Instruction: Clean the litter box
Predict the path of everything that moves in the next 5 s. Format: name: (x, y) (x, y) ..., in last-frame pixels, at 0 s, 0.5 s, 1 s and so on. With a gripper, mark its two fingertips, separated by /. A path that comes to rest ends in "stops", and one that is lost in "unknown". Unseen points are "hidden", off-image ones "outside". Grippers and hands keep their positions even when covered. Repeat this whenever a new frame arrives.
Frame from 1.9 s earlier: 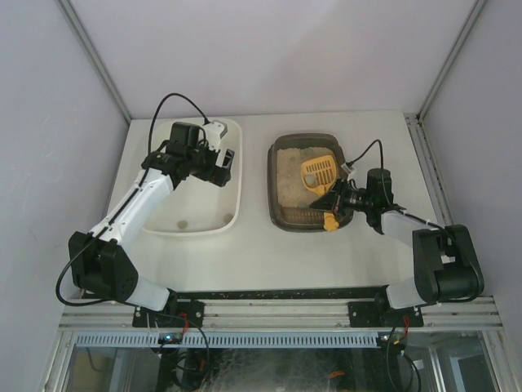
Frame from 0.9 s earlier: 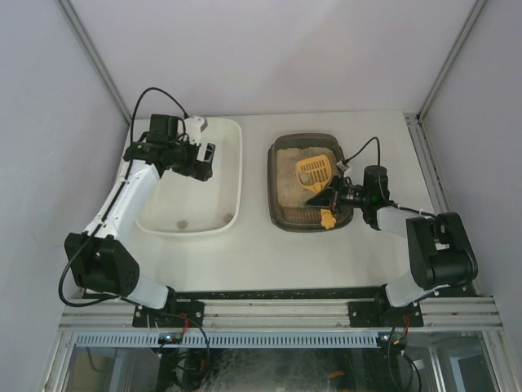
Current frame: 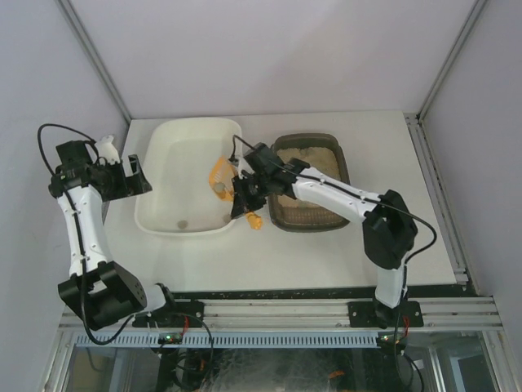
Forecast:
yellow slotted litter scoop: (230, 189) (226, 202) (232, 196) (297, 182) (321, 180) (314, 185) (306, 191) (301, 188) (305, 180) (316, 177) (319, 177)
grey litter clump: (219, 188) hidden hidden (228, 208) stops
robot's left gripper: (124, 194)/(150, 188) (123, 193)/(149, 185) (124, 193)/(149, 185) (164, 152)/(191, 151) (232, 131)/(256, 126) (239, 144)/(262, 136) (239, 157)/(261, 148) (238, 157)/(260, 147) (236, 156)/(259, 148) (221, 154)/(246, 150) (203, 166)/(229, 177)
robot's right gripper: (233, 217)/(234, 217) (243, 216)/(244, 215) (247, 211)/(248, 210) (306, 193)/(308, 193) (319, 208)/(321, 209) (310, 207)/(311, 207) (304, 217)/(305, 217) (297, 211)/(298, 212) (295, 204)/(296, 205) (307, 194)/(308, 194) (307, 200)/(308, 200)

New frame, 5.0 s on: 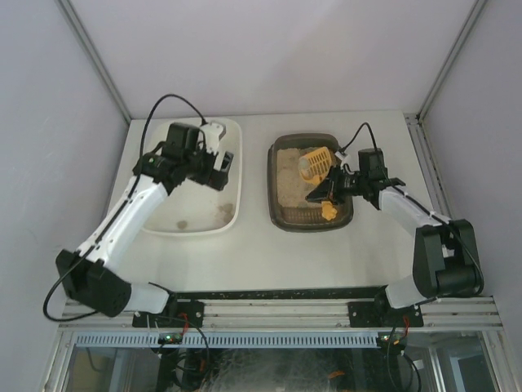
yellow slotted litter scoop: (319, 176) (321, 180) (319, 183) (318, 186) (320, 184) (311, 183) (272, 179) (232, 183) (228, 192) (228, 193) (297, 169)
grey litter clump: (304, 165) (307, 173) (306, 175) (305, 178) (306, 177) (297, 178) (257, 176) (219, 180) hidden (207, 225) (210, 227)
robot's left gripper: (201, 169)/(227, 180) (185, 205)/(209, 221) (187, 209)/(209, 226) (188, 211)/(211, 228) (190, 212)/(211, 229) (162, 203)/(188, 211) (138, 195)/(166, 194) (123, 194)/(152, 190) (122, 195)/(150, 190) (125, 194)/(153, 189) (154, 146)/(182, 148)
robot's right gripper: (307, 198)/(308, 199) (307, 199)/(307, 200) (304, 201)/(305, 201) (309, 200)/(309, 201) (305, 202)/(305, 203) (305, 203)/(305, 204) (267, 204)/(267, 205) (231, 208)/(232, 208) (240, 214)/(241, 213) (246, 210)/(247, 209) (288, 183)/(289, 183)

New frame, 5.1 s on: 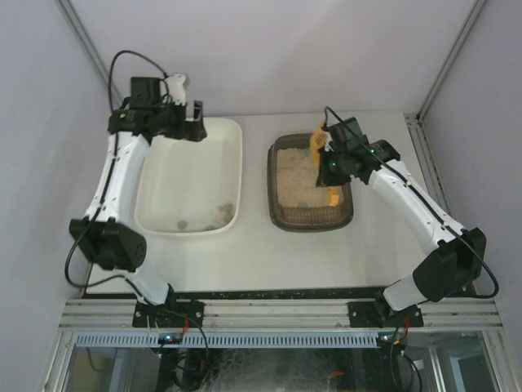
yellow slotted litter scoop: (324, 160) (329, 186) (319, 190) (313, 186) (316, 179) (311, 177) (314, 185) (319, 186) (317, 187) (316, 186) (305, 189)
small grey litter clump: hidden hidden hidden hidden hidden hidden (300, 176) (307, 178) (306, 180) (307, 180) (294, 186)
robot's left gripper: (180, 129)/(206, 133) (259, 129)/(280, 135) (243, 134)/(267, 132) (231, 138)/(257, 136) (227, 148)/(252, 146) (227, 144)/(252, 144) (225, 153)/(249, 157) (221, 154)/(245, 159) (221, 155)/(245, 160) (221, 155)/(244, 161) (222, 157)/(245, 164)
robot's right gripper: (317, 185)/(318, 185) (322, 209)/(324, 209) (311, 210)/(313, 211) (297, 203)/(298, 204) (303, 193)/(303, 194) (301, 196)/(301, 197) (304, 204)/(304, 204) (307, 206)/(307, 206) (302, 206)/(302, 207) (306, 202)/(306, 202) (295, 213)/(296, 213)

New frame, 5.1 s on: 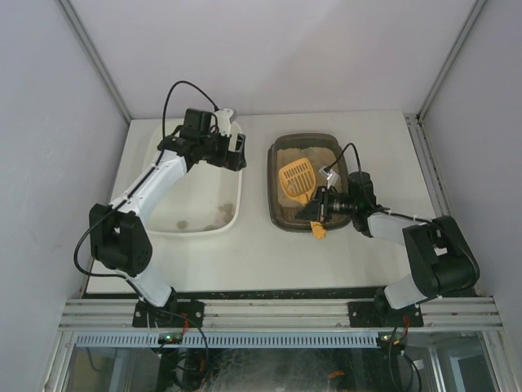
yellow slotted litter scoop: (302, 190) (311, 184) (299, 177) (260, 170) (222, 196) (251, 183) (311, 155) (322, 181) (320, 176) (321, 175) (316, 171)
small grey litter clump: (291, 187) (301, 181) (288, 172) (256, 162) hidden hidden (201, 221) stops
grey-green litter clump: (304, 152) (304, 152) (304, 152) (304, 152) (304, 152) hidden hidden (304, 152) (303, 153) (297, 159) (293, 162)
robot's left gripper: (222, 157)/(245, 164) (222, 159)/(245, 166) (212, 161)/(232, 168) (154, 165)/(173, 163) (112, 186)/(137, 177) (114, 187)/(139, 179) (209, 121)/(230, 126) (276, 130)/(296, 131) (283, 140)/(299, 141) (277, 152)/(287, 156) (272, 160)/(283, 165)
robot's right gripper: (295, 215)/(295, 215) (301, 210)/(301, 210) (292, 201)/(292, 201) (247, 192)/(248, 192) (230, 211)/(231, 210) (246, 203)/(247, 202) (314, 183)/(315, 183) (317, 198)/(319, 199) (313, 193)/(314, 193) (316, 194)/(318, 195) (309, 190)/(310, 190)

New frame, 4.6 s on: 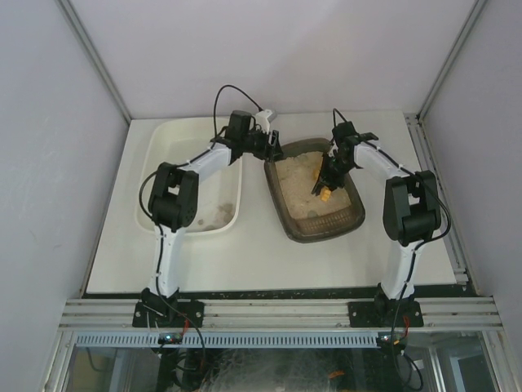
yellow slotted litter scoop: (321, 175) (316, 171) (304, 172) (299, 174) (293, 172) (293, 173) (298, 176) (297, 177) (292, 177) stops
dark litter box with sand: (314, 190) (315, 192) (315, 192) (314, 191) (313, 189) (313, 189) (313, 189) (312, 189) (310, 190) (306, 192) (301, 194)
grey-green litter clump: (296, 160) (292, 163) (291, 163) (286, 161) (282, 162) (280, 166) (285, 170) (284, 171) (279, 170) stops
robot's left gripper: (276, 154)/(286, 158) (272, 160)/(283, 165) (271, 161)/(282, 165) (269, 160)/(280, 164) (268, 160)/(279, 164) (268, 160)/(279, 164) (266, 161)/(278, 166) (265, 163)/(278, 167) (263, 162)/(276, 165) stops
robot's right gripper: (315, 193)/(317, 193) (307, 189)/(308, 189) (293, 190)/(294, 191) (283, 190)/(283, 190) (280, 192)/(280, 192) (282, 196)/(283, 196) (294, 200)/(295, 201) (289, 203)/(290, 203) (282, 205)/(282, 205) (274, 214)/(274, 214) (283, 206)/(283, 206)

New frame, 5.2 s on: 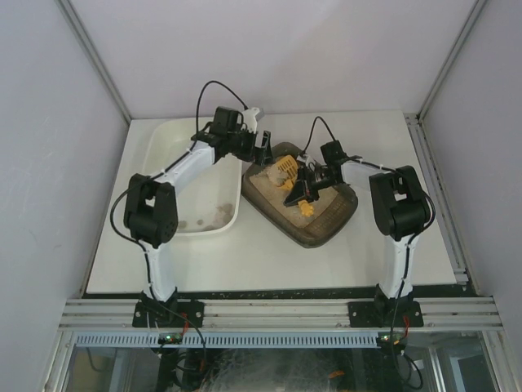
yellow slotted litter scoop: (290, 180) (297, 187) (304, 195) (307, 198) (306, 192) (302, 189) (301, 188) (297, 175) (250, 158) (228, 186) (220, 201)
grey-green litter clump: (277, 174) (284, 180) (293, 187) (297, 187) (297, 183) (294, 182) (294, 179) (288, 169) (242, 156) hidden hidden
robot's left gripper: (256, 155)/(275, 162) (231, 139)/(253, 151) (193, 155)/(219, 164) (185, 171)/(210, 183) (183, 173)/(209, 185) (176, 174)/(203, 185) (175, 174)/(202, 185) (163, 167)/(191, 176) (144, 171)/(172, 173) (124, 185)/(153, 182) (122, 186)/(151, 181)
robot's right gripper: (285, 204)/(286, 204) (291, 204)/(291, 204) (296, 222)/(296, 222) (294, 220)/(295, 221) (291, 210)/(291, 211) (290, 209)/(290, 209) (291, 207)/(291, 207) (288, 198)/(288, 198) (244, 186)/(245, 186) (236, 213)/(237, 212) (248, 214)/(248, 213)

